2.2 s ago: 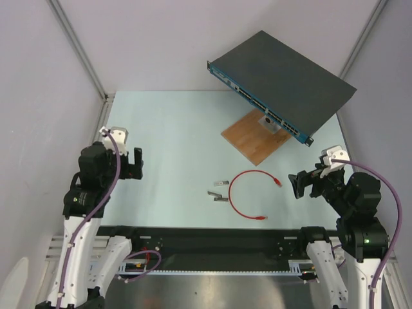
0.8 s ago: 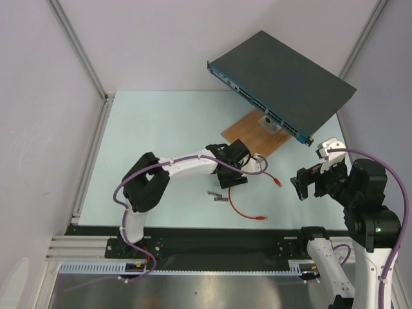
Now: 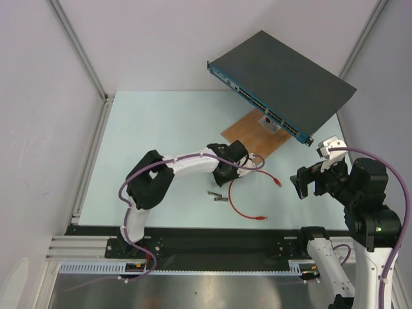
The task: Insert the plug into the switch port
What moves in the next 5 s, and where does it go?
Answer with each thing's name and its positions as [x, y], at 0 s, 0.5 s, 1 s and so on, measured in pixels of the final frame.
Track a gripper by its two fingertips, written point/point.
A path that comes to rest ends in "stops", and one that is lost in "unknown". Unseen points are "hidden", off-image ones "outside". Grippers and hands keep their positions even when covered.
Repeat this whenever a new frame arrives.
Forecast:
small silver transceiver plug: [221, 183] [215, 155] [214, 132] [211, 122] [207, 121] [212, 129] [215, 154] [214, 168] [213, 181] [214, 178] [220, 157]
robot's left gripper: [221, 182]/[221, 183] [217, 146]/[218, 147] [209, 133]/[210, 134] [211, 116]/[212, 116] [205, 118]/[206, 118] [200, 119]/[210, 116] [187, 134]/[195, 160] [206, 167]/[202, 184] [210, 175]/[207, 184] [209, 180]/[208, 182] [215, 155]/[216, 158]
robot's right gripper: [291, 176]/[316, 164] [289, 170]/[313, 156] [258, 147]/[276, 130] [213, 143]/[225, 124] [204, 131]/[216, 120] [213, 124]/[213, 124] [220, 162]/[220, 162] [220, 186]/[220, 186] [217, 185]/[217, 185] [219, 186]/[218, 179] [233, 150]/[239, 140]

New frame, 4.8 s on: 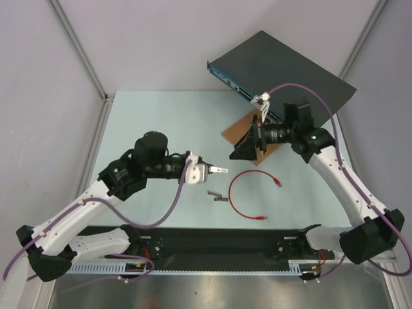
small silver transceiver plug: [218, 170] [222, 142] [222, 141] [222, 141] [222, 142] [222, 143] [222, 143] [233, 127] [236, 112] [238, 99] [236, 95]
robot's left gripper: [213, 167]/[212, 171] [217, 143]/[218, 146] [219, 142]/[220, 145] [218, 141]/[221, 146] [220, 144]/[223, 149] [221, 143]/[223, 149] [222, 144]/[222, 145] [229, 131]/[230, 133] [237, 113]/[238, 114] [232, 103]/[234, 104] [229, 100]/[231, 101]
robot's right gripper: [229, 157]/[234, 148] [228, 143]/[235, 140] [221, 138]/[223, 138] [220, 138]/[220, 138] [220, 141]/[220, 141] [223, 139]/[223, 139] [223, 139]/[223, 139] [248, 112]/[255, 115] [338, 107]/[346, 119] [317, 125]/[324, 139] [312, 124]/[317, 132]

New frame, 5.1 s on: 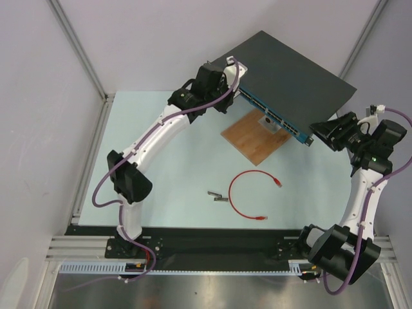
small silver transceiver plug: [235, 95] [234, 92] [234, 93] [235, 92] [235, 92] [236, 91] hidden [236, 87] stops
robot's left gripper: [230, 101]/[231, 102] [229, 98]/[230, 99] [230, 98]/[231, 99] [231, 97]/[232, 98] [234, 97]/[235, 97] [238, 93]/[239, 94] [235, 89]/[242, 94] [226, 84]/[231, 88] [233, 92]/[234, 93] [236, 88]/[237, 89] [238, 86]/[239, 87]

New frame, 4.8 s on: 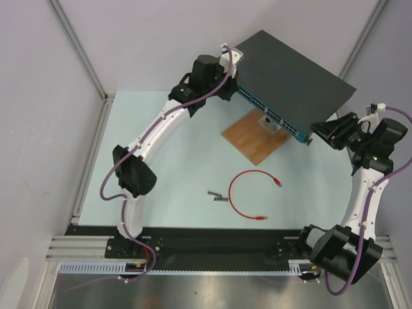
robot's left gripper: [237, 88]/[238, 88] [237, 85]/[238, 85] [225, 92]/[232, 97] [211, 106]/[219, 113] [211, 110]/[219, 117] [211, 111]/[219, 118] [209, 122]/[217, 129] [208, 124]/[216, 132] [204, 141]/[210, 152] [209, 171]/[209, 185] [219, 188]/[216, 197]
robot's right gripper: [311, 124]/[314, 129] [308, 125]/[310, 130] [309, 125]/[310, 130] [319, 119]/[320, 122] [317, 115]/[321, 128] [300, 118]/[301, 128] [304, 119]/[302, 127] [310, 118]/[307, 126] [315, 116]/[316, 128] [324, 127]/[334, 139] [335, 127]/[354, 135]

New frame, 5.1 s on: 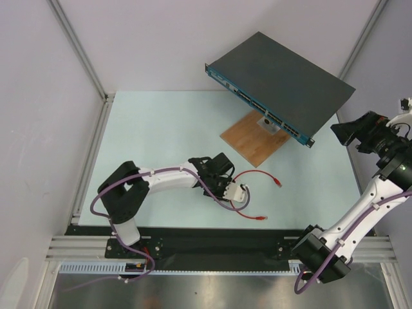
small silver transceiver plug: hidden hidden [211, 142] [202, 133] [210, 125] [213, 130] [213, 147] [212, 165] [211, 180] [209, 182] [209, 184]
robot's left gripper: [219, 189]/[216, 196] [217, 192]/[217, 192] [212, 146]/[212, 146] [203, 132]/[203, 132] [210, 124]/[210, 124] [214, 131]/[214, 131] [206, 128]/[211, 135] [195, 144]/[194, 160] [204, 165]/[200, 178] [209, 173]/[205, 183] [209, 179]/[206, 184]
robot's right gripper: [334, 126]/[354, 131] [316, 126]/[333, 126] [292, 122]/[307, 114] [244, 135]/[255, 120] [220, 140]/[227, 128] [211, 140]/[214, 134] [213, 147]/[213, 147] [215, 182]/[215, 181] [216, 188]/[216, 188] [214, 189]/[214, 189] [214, 192]/[214, 192]

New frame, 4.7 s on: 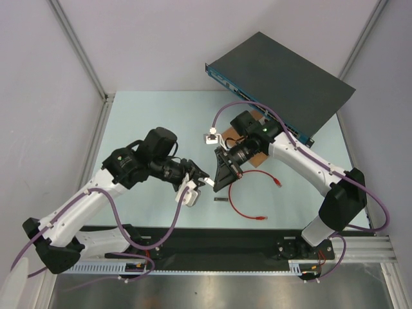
small silver transceiver plug: [209, 182] [209, 186] [210, 188] [211, 189] [224, 141] [229, 112] [234, 101] [235, 99] [233, 97] stops
robot's left gripper: [209, 178]/[205, 184] [208, 182]/[206, 185] [210, 185]/[207, 189] [209, 186]/[207, 189] [219, 146]/[220, 148] [225, 109]/[228, 111] [233, 101]/[235, 103] [232, 101]/[234, 103] [228, 101]/[230, 103] stops
robot's right gripper: [214, 190]/[214, 189] [214, 194]/[214, 194] [214, 194]/[214, 194] [216, 190]/[216, 180] [268, 109]/[278, 104] [331, 102]/[339, 112] [316, 121]/[320, 135] [308, 121]/[311, 132] stops

